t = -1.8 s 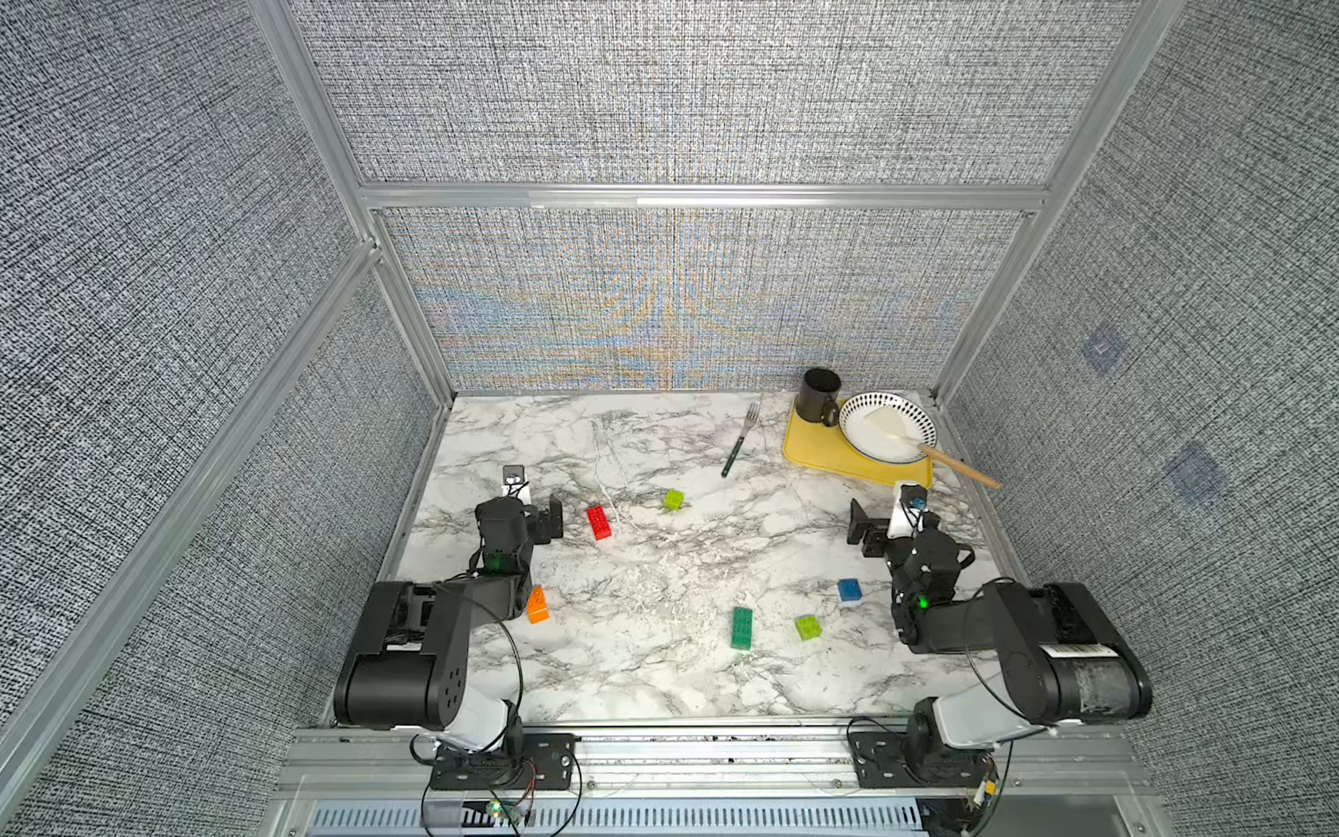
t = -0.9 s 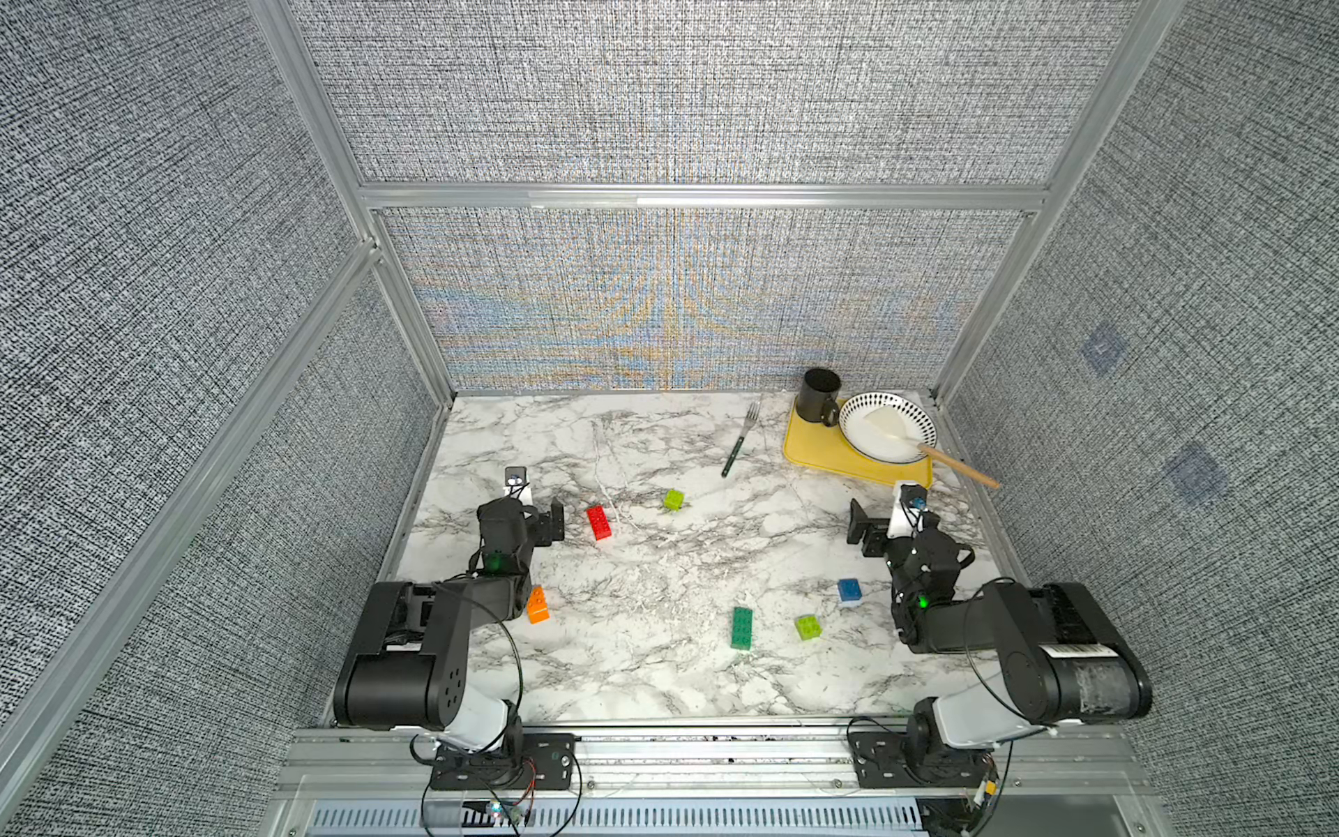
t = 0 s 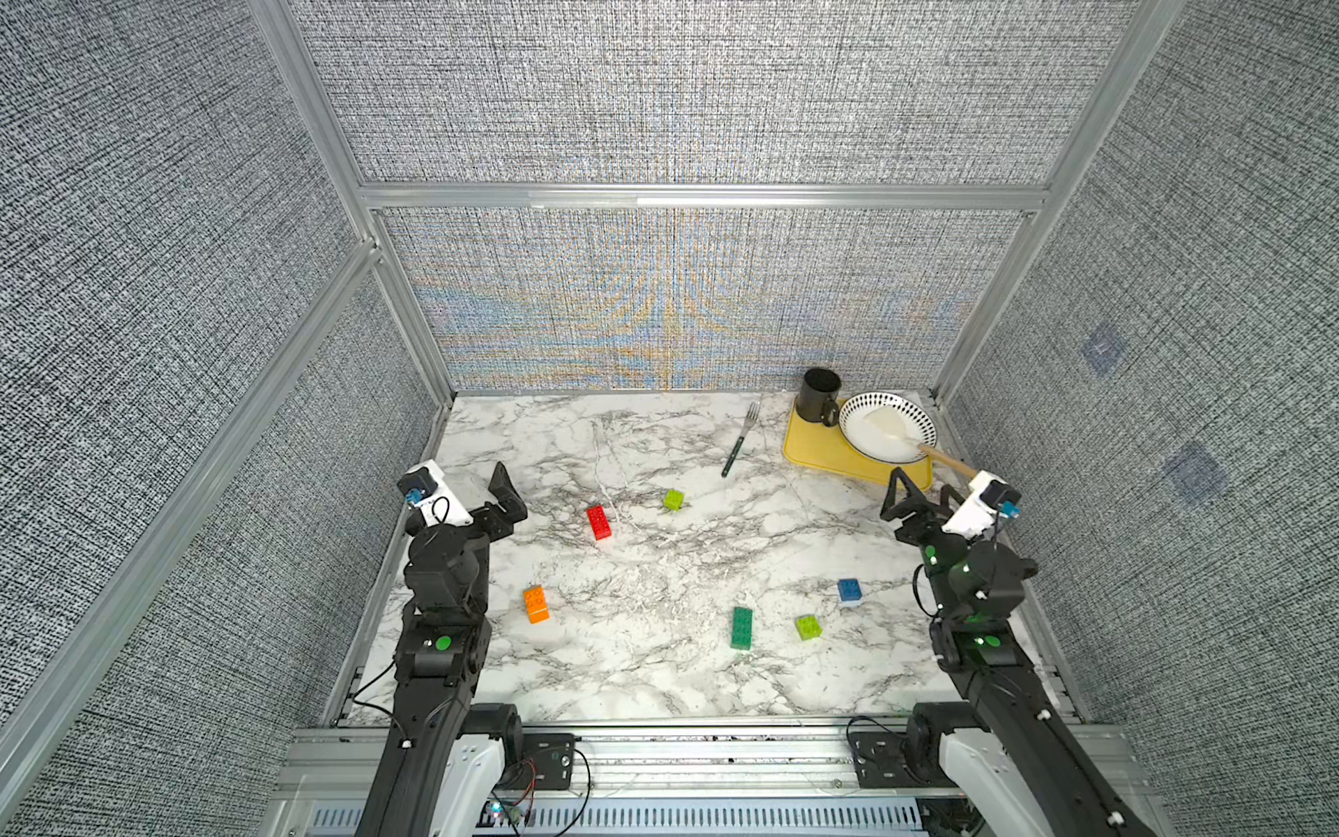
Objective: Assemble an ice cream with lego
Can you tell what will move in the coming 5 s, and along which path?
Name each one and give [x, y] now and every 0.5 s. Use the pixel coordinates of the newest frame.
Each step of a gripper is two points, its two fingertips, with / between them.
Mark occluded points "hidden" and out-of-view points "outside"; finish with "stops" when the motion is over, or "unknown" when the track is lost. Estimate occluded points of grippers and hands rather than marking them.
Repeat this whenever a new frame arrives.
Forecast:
lime green square lego brick: [674, 500] [674, 500] [674, 500] [674, 500] [674, 500] [668, 505] [655, 548] [651, 572] [651, 573] hidden hidden
robot's left gripper: [442, 489]/[501, 466] [532, 462]/[586, 454] [636, 474]/[678, 482] [667, 493]/[702, 502] [668, 500]/[686, 506] [664, 504]/[678, 509] [644, 554]/[660, 558] [636, 568]/[672, 577] [688, 552]/[733, 582] [655, 581]/[696, 622] [648, 574]/[690, 616]
robot's right gripper: [895, 470]/[940, 486] [755, 463]/[797, 462] [752, 509]/[793, 504] [772, 500]/[812, 504] [771, 502]/[809, 505] [771, 503]/[807, 506] [753, 510]/[787, 510] [747, 513]/[783, 512] [821, 501]/[858, 518] [817, 572]/[860, 581] [824, 588]/[862, 593]

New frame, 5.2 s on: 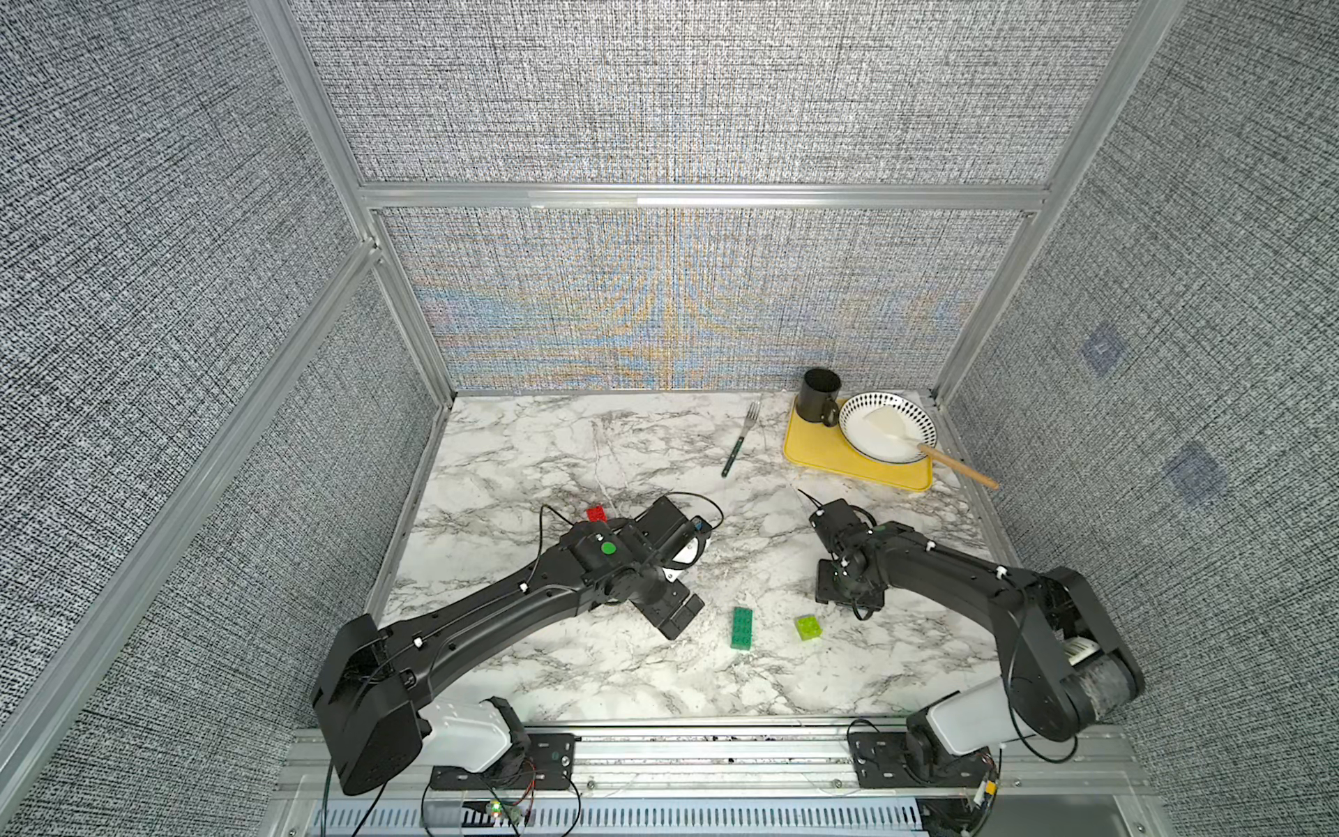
robot's left gripper: [648, 573]/[690, 615] [646, 573]/[688, 615] [640, 567]/[682, 609] [555, 517]/[613, 531] [487, 509]/[552, 500] stops
robot's right gripper: [825, 596]/[857, 601] [815, 581]/[838, 584] [803, 578]/[818, 577] [669, 565]/[681, 556] [643, 572]/[653, 561] [647, 575]/[657, 565] [648, 582]/[661, 566] [639, 585]/[663, 555] [656, 556]/[675, 544] [653, 558]/[663, 552] [650, 565]/[660, 559]

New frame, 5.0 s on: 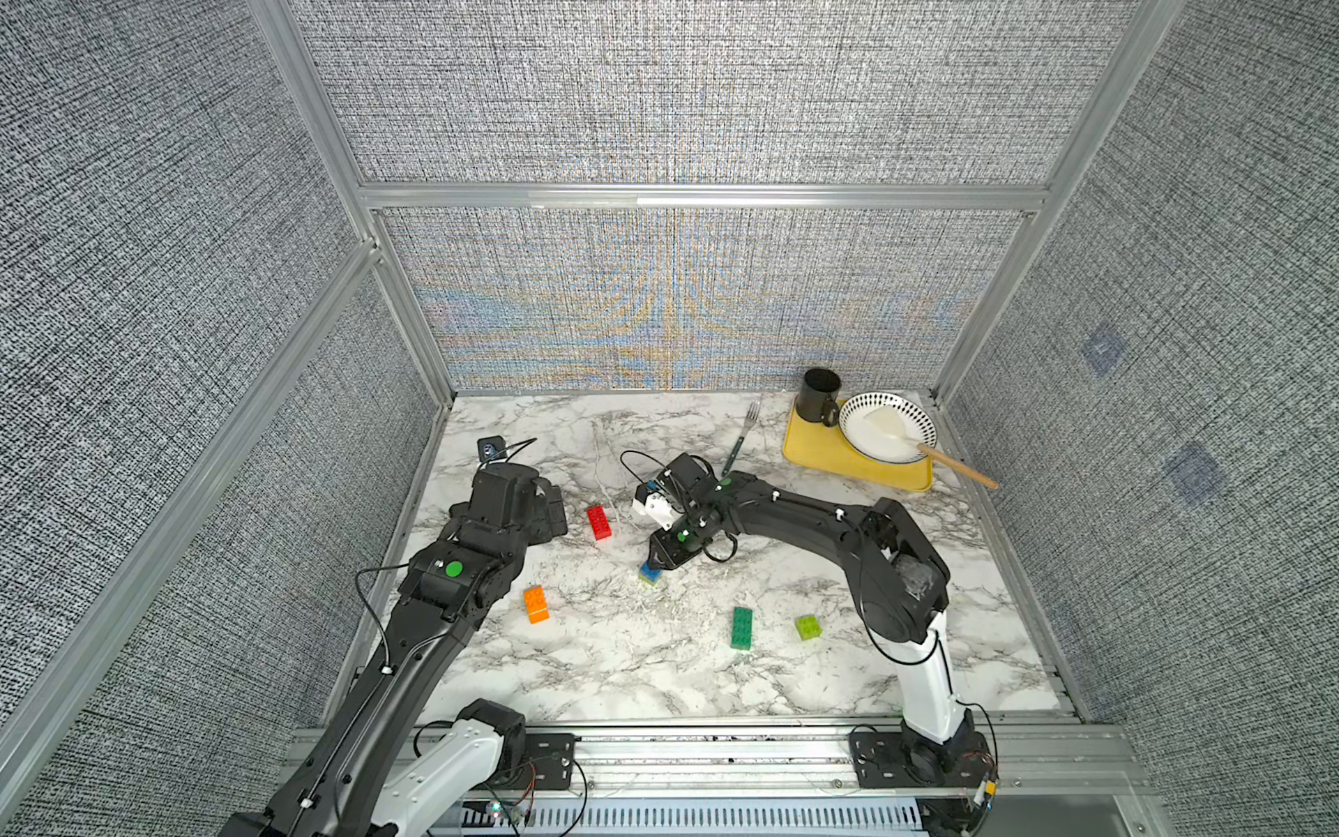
robot's left gripper: [483, 507]/[547, 495] [494, 508]/[557, 498] [515, 506]/[576, 501] [553, 511]/[609, 513] [594, 526]/[641, 534] [638, 562]/[647, 565] [655, 560]/[656, 560] [652, 562]/[655, 563] [624, 542]/[665, 554] [600, 556]/[645, 571] [600, 557]/[645, 572]
robot's right gripper: [650, 565]/[660, 559] [647, 562]/[657, 556] [652, 561]/[661, 556] [652, 562]/[665, 557] [644, 533]/[664, 527] [774, 569]/[806, 568] [799, 588]/[832, 590] [799, 590]/[833, 594] [788, 618]/[818, 618] [795, 622]/[820, 620] [799, 627]/[820, 625]

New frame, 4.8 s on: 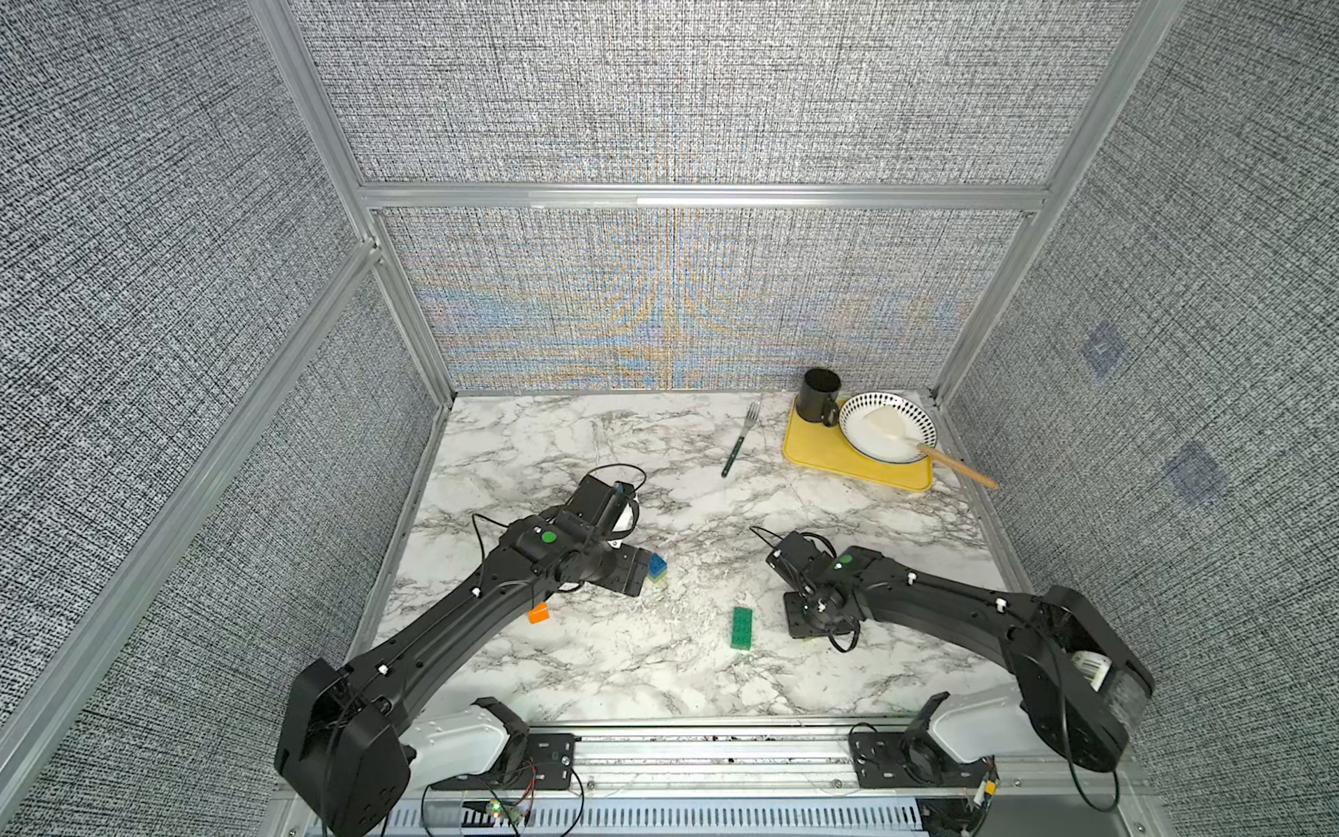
robot's left gripper: [600, 557]/[645, 572] [600, 557]/[645, 572] [586, 548]/[633, 561] [514, 532]/[573, 527] [501, 530]/[562, 519] [501, 530]/[561, 519] [501, 530]/[562, 519] [503, 531]/[564, 520] [523, 529]/[578, 522] [623, 542]/[641, 546] [663, 551]/[665, 551]
robot's right gripper: [797, 625]/[822, 623] [801, 627]/[815, 625] [738, 592]/[753, 589] [657, 560]/[671, 553] [651, 563]/[663, 554] [645, 560]/[657, 551] [646, 560]/[656, 550] [641, 568]/[661, 549] [635, 551]/[664, 531] [712, 539]/[736, 532] [728, 526]/[752, 521]

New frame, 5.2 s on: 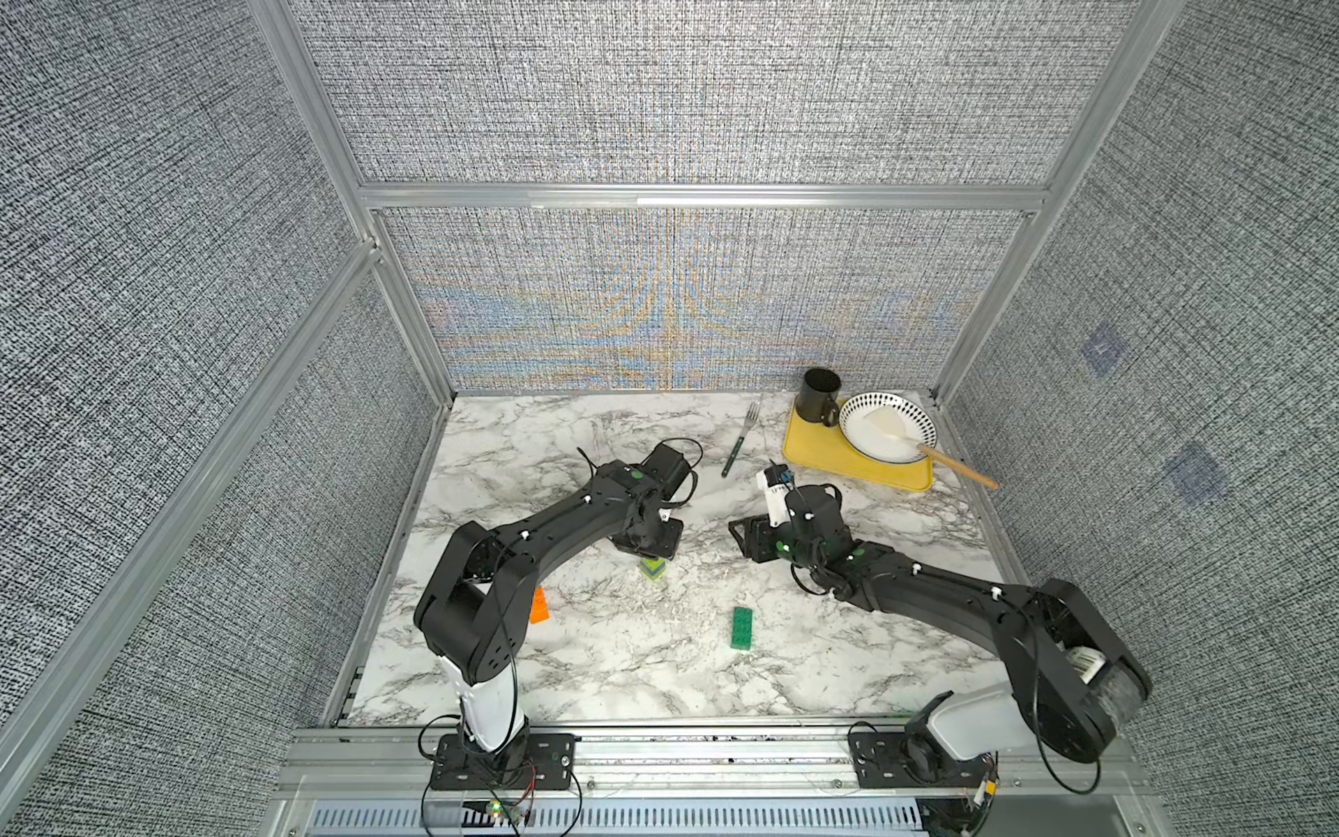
lime green square lego brick: [655, 571] [655, 571] [580, 598] [565, 607] [565, 607] [567, 609] [573, 611] [600, 622] [609, 624] stops
blue square lego brick: [655, 565] [655, 565] [590, 601] [575, 611] [575, 611] [577, 615] [586, 616] [612, 622] [619, 624] [620, 623] [627, 615]
lime green square lego brick: [653, 559] [653, 559] [605, 605] [586, 619] [586, 619] [589, 621] [598, 621] [625, 622] [634, 624] stops
robot's left gripper: [657, 552]/[658, 552] [652, 557]/[653, 557] [649, 558]/[649, 558] [621, 539]/[661, 550] [549, 594]/[605, 583] [558, 604]/[609, 596] [569, 610]/[613, 603] [599, 617]/[638, 608] [603, 623]/[643, 618] stops

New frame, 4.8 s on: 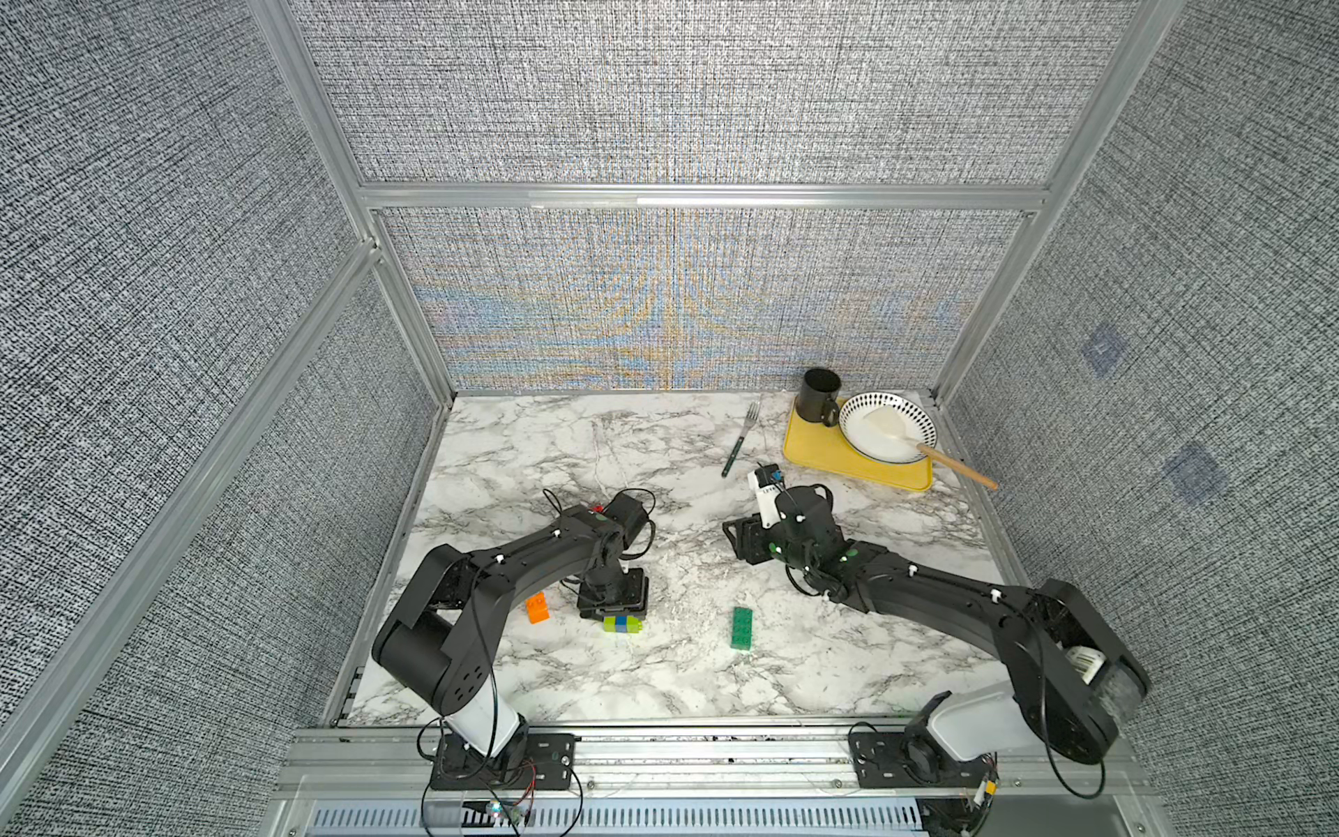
lime green square lego brick: [609, 621] [623, 606] [640, 559] [667, 523] [674, 515] [677, 511] [684, 512] hidden hidden hidden hidden
blue square lego brick: [621, 621] [635, 606] [651, 552] [676, 515] [681, 506] hidden [693, 504] hidden hidden hidden hidden
lime green square lego brick: [634, 621] [650, 606] [663, 548] [684, 506] [691, 495] [693, 492] [697, 492] [683, 524] [664, 545] [659, 551] hidden
robot's left gripper: [609, 619]/[643, 617] [622, 603]/[656, 599] [639, 554]/[666, 538] [664, 517]/[680, 494] [676, 507]/[688, 483] [679, 504]/[690, 480] [676, 504]/[694, 466] [592, 509]/[627, 475] [533, 560]/[580, 532] [539, 558]/[584, 531] [551, 557]/[596, 532]
robot's right gripper: [724, 526]/[751, 519] [723, 527]/[751, 520] [725, 535]/[747, 527] [694, 536]/[710, 527] [677, 503]/[701, 498] [675, 492]/[687, 490] [678, 495]/[690, 492] [675, 530]/[689, 525] [652, 555]/[665, 548] [643, 574]/[676, 555] [635, 558]/[675, 537]

